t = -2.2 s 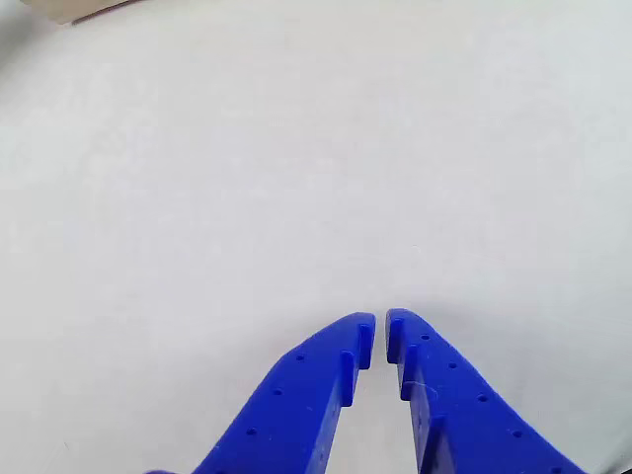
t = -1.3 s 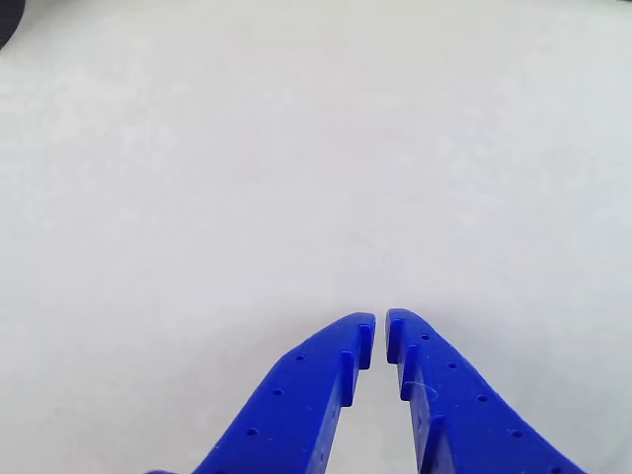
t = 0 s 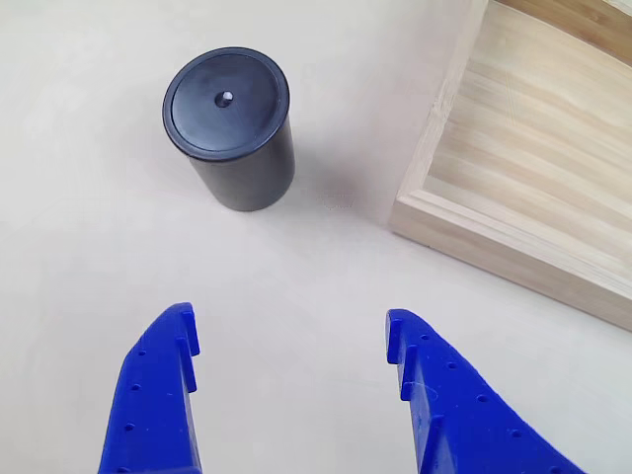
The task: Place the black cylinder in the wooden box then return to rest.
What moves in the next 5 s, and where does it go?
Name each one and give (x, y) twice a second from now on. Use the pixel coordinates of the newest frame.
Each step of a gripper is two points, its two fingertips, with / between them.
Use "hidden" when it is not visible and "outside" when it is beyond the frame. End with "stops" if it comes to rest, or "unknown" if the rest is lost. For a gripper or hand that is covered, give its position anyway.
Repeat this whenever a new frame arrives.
black cylinder: (235, 130) (228, 226) (256, 278) (283, 296) (284, 318) (299, 336) (301, 356) (307, 359) stops
blue gripper: (186, 306)/(393, 312) (162, 307)/(393, 312) (156, 308)/(393, 312) (154, 308)/(393, 312) (157, 308)/(393, 312) (167, 307)/(393, 312) (187, 306)/(393, 312) (210, 305)/(395, 312) stops

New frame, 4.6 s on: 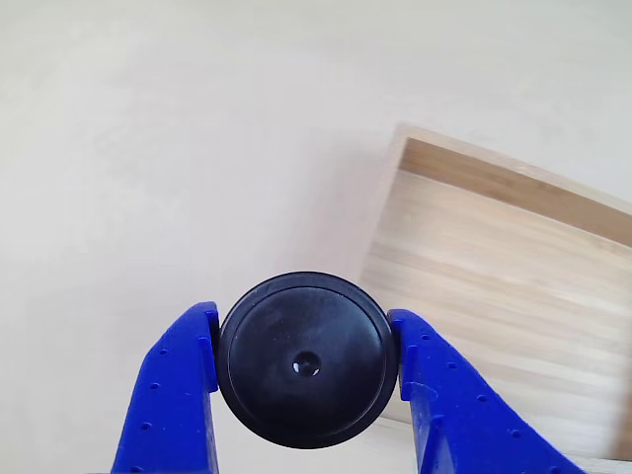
black cylinder: (307, 359) (307, 359) (307, 359) (307, 359) (307, 359) (307, 359) (307, 359) (307, 359) (296, 356) (276, 352) (286, 284)
blue gripper: (210, 305)/(395, 312) (210, 305)/(395, 312) (210, 305)/(395, 312) (210, 305)/(395, 312) (210, 305)/(395, 312) (210, 305)/(395, 312) (210, 305)/(395, 312) (210, 305)/(395, 312) (193, 306)/(394, 312) (156, 308)/(393, 312) (152, 308)/(393, 312)

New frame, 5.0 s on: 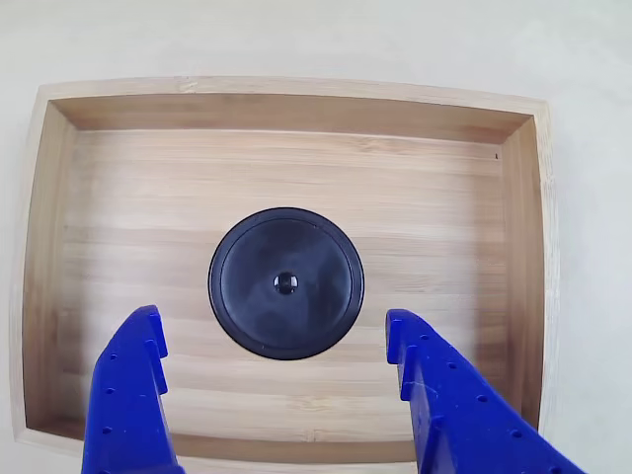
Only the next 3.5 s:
black cylinder: (286, 284) (328, 218) (344, 124) (334, 41) hidden hidden hidden hidden
blue gripper: (152, 308)/(393, 312) (187, 306)/(393, 312) (287, 307)/(393, 312) (368, 316)/(393, 312) stops

